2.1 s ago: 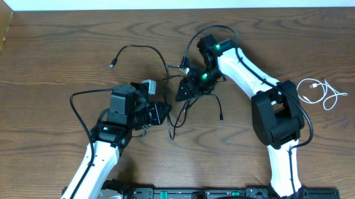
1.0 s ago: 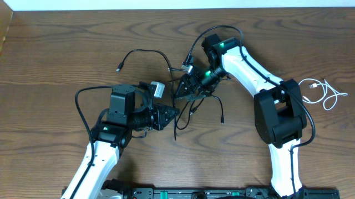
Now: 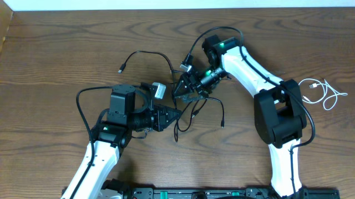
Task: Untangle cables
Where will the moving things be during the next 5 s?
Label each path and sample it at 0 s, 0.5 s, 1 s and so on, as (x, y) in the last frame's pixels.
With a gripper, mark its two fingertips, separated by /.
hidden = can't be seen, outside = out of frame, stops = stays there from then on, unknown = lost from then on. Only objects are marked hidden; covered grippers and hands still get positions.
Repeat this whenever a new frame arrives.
long black cable: (172, 90) (172, 91) (175, 93) (176, 94) (178, 96) (175, 103) (166, 106) (160, 109) (160, 111) (161, 111) (158, 107)
looped black cable: (194, 102) (195, 102) (197, 103) (198, 103) (201, 104) (206, 105) (213, 103) (220, 100) (226, 97) (227, 96) (223, 97)
robot's left gripper: (181, 112)/(181, 113) (181, 113)/(181, 113) (181, 113)/(181, 113) (181, 113)/(181, 113) (172, 117)/(172, 117) (139, 123)/(140, 123) (117, 127)/(118, 126) (104, 136)/(105, 136) (103, 141)/(103, 140) (104, 135)/(104, 135) (109, 124)/(109, 124)
robot's right gripper: (173, 96)/(183, 100) (176, 97)/(179, 97) (180, 96)/(184, 96) (178, 100)/(178, 100) (195, 94)/(195, 94) (207, 89)/(207, 89) (221, 84)/(221, 84) (229, 82)/(229, 82) (241, 82)/(243, 82) (236, 83)/(236, 83) (218, 86)/(218, 86)

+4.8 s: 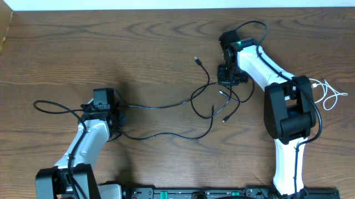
long black cable: (162, 109) (151, 105) (148, 103) (149, 103) stops
looped black cable: (225, 96) (220, 99) (217, 101) (216, 101) (214, 102) (214, 103) (214, 104) (215, 105) (216, 106) (216, 105) (219, 105)
robot's left gripper: (112, 124)/(112, 123) (98, 131)/(99, 130) (93, 140)/(102, 125) (96, 131)/(108, 115) (113, 130)/(126, 112) stops
robot's right gripper: (227, 84)/(227, 84) (214, 86)/(214, 86) (198, 88)/(220, 86) (193, 90)/(216, 87) (198, 90)/(207, 89) (200, 96)/(213, 93) (216, 87)/(216, 87) (216, 94)/(232, 90) (219, 103)/(234, 99) (214, 93)/(231, 88) (220, 86)/(242, 84)

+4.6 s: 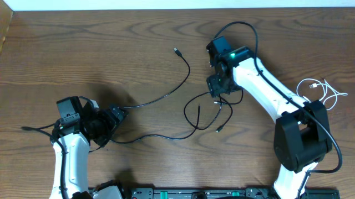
looped black cable: (216, 105) (220, 105) (224, 105) (226, 104) (227, 103) (227, 102) stops
robot's right gripper: (215, 92)/(232, 87) (221, 87)/(243, 85) (233, 91)/(244, 91) (233, 94)/(245, 93) (229, 94)/(235, 93) (222, 82)/(238, 79) (235, 73)/(259, 74) (242, 76)/(265, 80) (244, 76)/(263, 79) (245, 92)/(257, 92) (230, 103)/(234, 100)

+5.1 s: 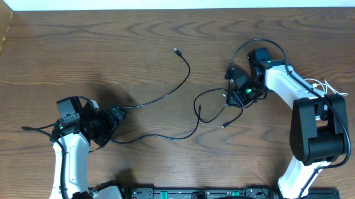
looped black cable: (230, 102) (228, 103) (227, 103) (227, 103) (227, 103) (228, 102) (229, 100) (225, 95) (219, 94) (213, 97) (209, 101)
robot's right gripper: (229, 104)/(234, 100) (225, 107)/(231, 102) (225, 109)/(233, 103) (224, 110)/(241, 96) (225, 109)/(242, 95) (232, 101)/(239, 94) (239, 98)/(239, 98) (232, 92)/(232, 92) (224, 91)/(224, 91) (217, 94)/(221, 93) (209, 96)/(221, 94)

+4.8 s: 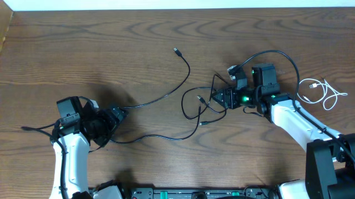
looped black cable: (209, 101) (209, 101) (210, 102) (212, 102) (213, 102) (214, 102) (214, 103) (216, 104) (221, 106) (222, 103) (231, 88)
robot's right gripper: (211, 96)/(220, 93) (207, 98)/(216, 96) (209, 99)/(213, 98) (219, 97)/(226, 95) (222, 98)/(230, 96) (224, 101)/(229, 100) (221, 99)/(227, 97) (228, 101)/(233, 100) (231, 102)/(231, 102) (234, 101)/(234, 101) (237, 73)/(237, 73)

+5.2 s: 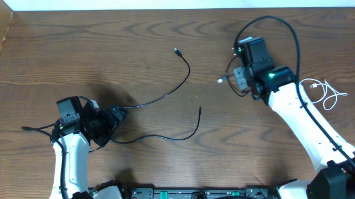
looped black cable: (239, 80) (264, 83) (284, 87) (285, 83) (285, 80) stops
robot's right gripper: (250, 69)/(250, 69) (289, 75)/(289, 75) (304, 84)/(304, 84) (292, 81)/(314, 88) (291, 79)/(296, 81) (288, 78)/(288, 78) (290, 85)/(290, 85) (286, 88)/(286, 88) (245, 82)/(254, 83) (201, 93)/(216, 89) (184, 104)/(184, 104)

